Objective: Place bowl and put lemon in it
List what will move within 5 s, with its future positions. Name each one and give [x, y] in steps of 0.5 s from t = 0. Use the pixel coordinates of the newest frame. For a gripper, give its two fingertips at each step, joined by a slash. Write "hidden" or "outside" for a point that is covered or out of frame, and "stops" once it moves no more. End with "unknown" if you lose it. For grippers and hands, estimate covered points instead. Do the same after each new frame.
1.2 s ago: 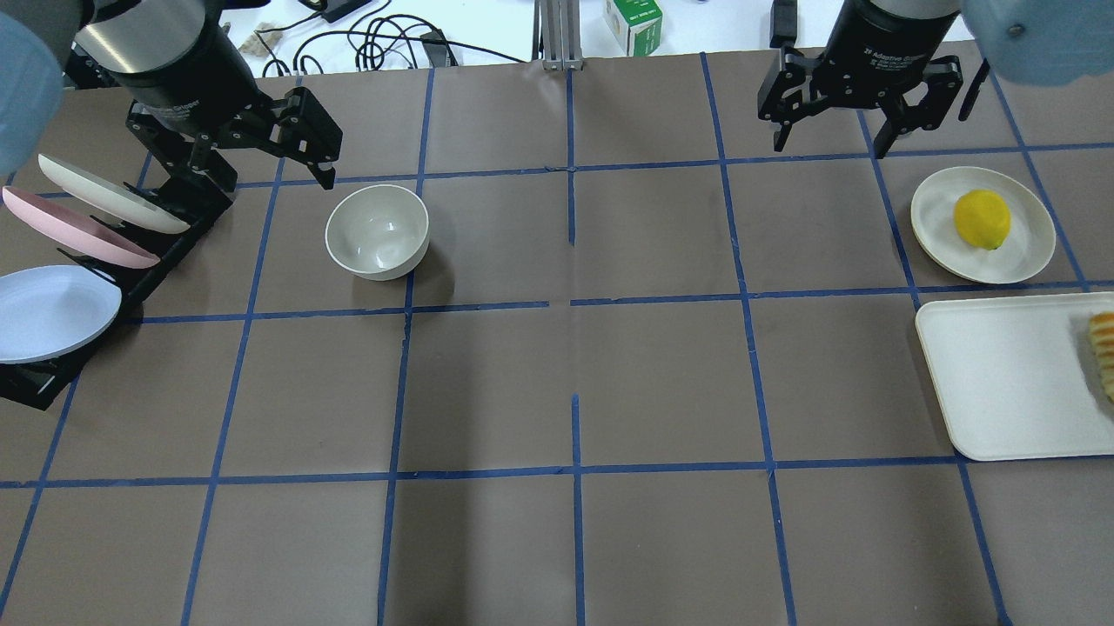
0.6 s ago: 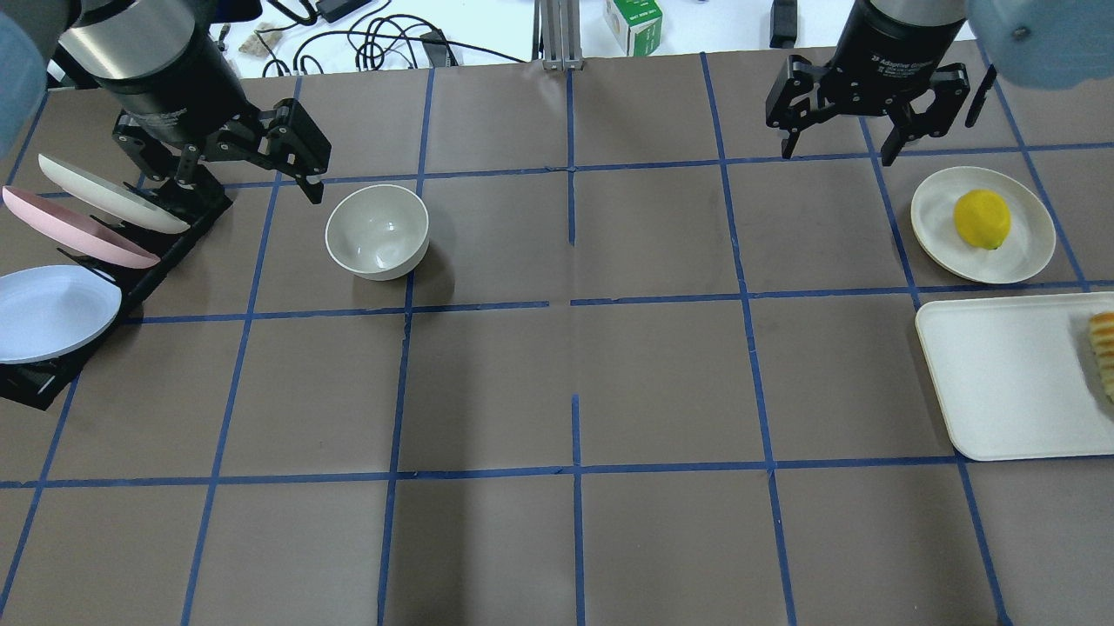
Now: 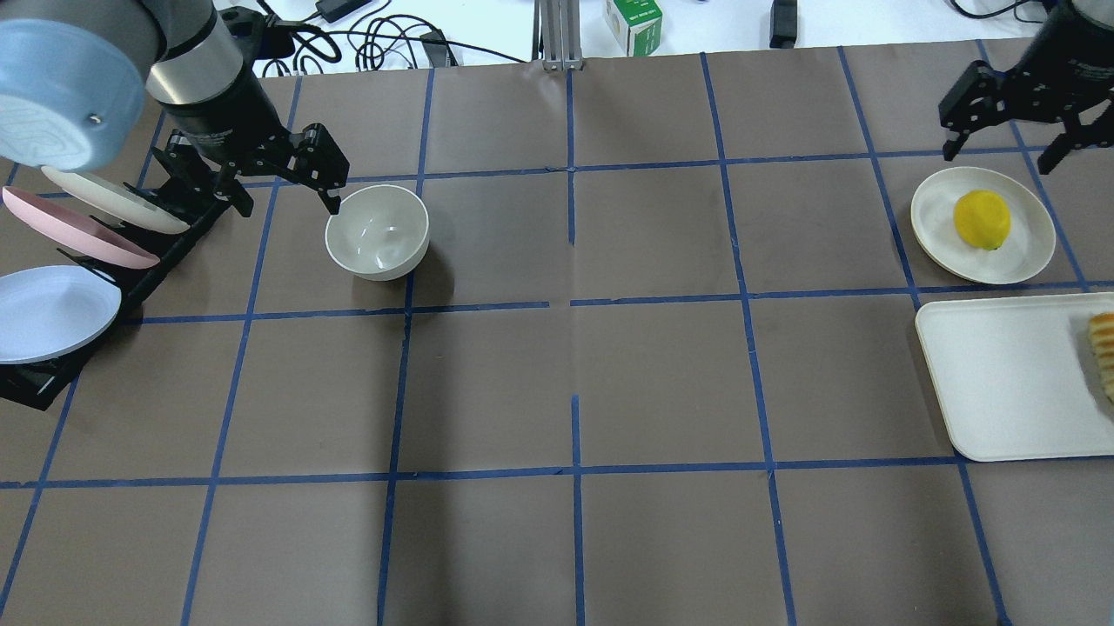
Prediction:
white bowl: [378, 231] [378, 231] [378, 231] [378, 231] [425, 232] [475, 232] [525, 233] [553, 254] [573, 271] stops
yellow lemon: [982, 219] [982, 219] [982, 219] [982, 219] [988, 211] [995, 203] [1002, 195] [970, 180] [911, 170] [778, 184] [656, 215]
robot's left gripper: [254, 211]/[333, 208] [293, 203]/[352, 198] [315, 221]/[367, 222] [328, 233]/[363, 233] [346, 231]/[347, 230] [361, 221]/[361, 221] [472, 240]/[472, 240] [523, 280]/[523, 280] [500, 277]/[531, 273] [385, 218]/[453, 211] [255, 210]/[336, 202]
robot's right gripper: [948, 156]/[1035, 168] [981, 166]/[1056, 172] [969, 179]/[1037, 177] [955, 207]/[1019, 203] [946, 217]/[1007, 212] [956, 216]/[998, 213] [971, 195]/[1018, 196] [966, 170]/[1017, 173] [881, 160]/[933, 166] [745, 180]/[793, 188] [629, 213]/[676, 218]

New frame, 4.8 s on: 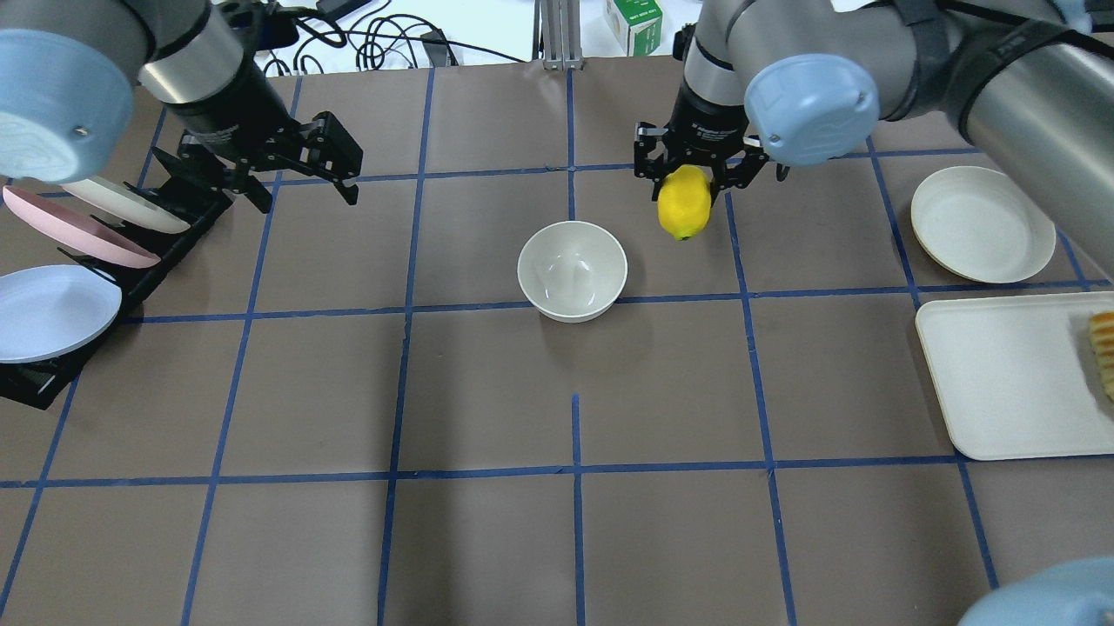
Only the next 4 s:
yellow lemon: [684, 202] [603, 242] [576, 263] [574, 271] [575, 277] stops
robot's left gripper: [280, 207]/[356, 199] [232, 212]/[318, 205] [234, 210]/[321, 205] [232, 214]/[320, 210] [227, 211]/[316, 207] stops
robot's right gripper: [659, 198]/[707, 204] [575, 239]/[619, 242] [555, 258]/[597, 260] [554, 265]/[595, 268] [548, 257]/[607, 260] [598, 204]/[665, 209] [758, 162]/[843, 174] [800, 165]/[893, 181] [777, 157]/[871, 169]

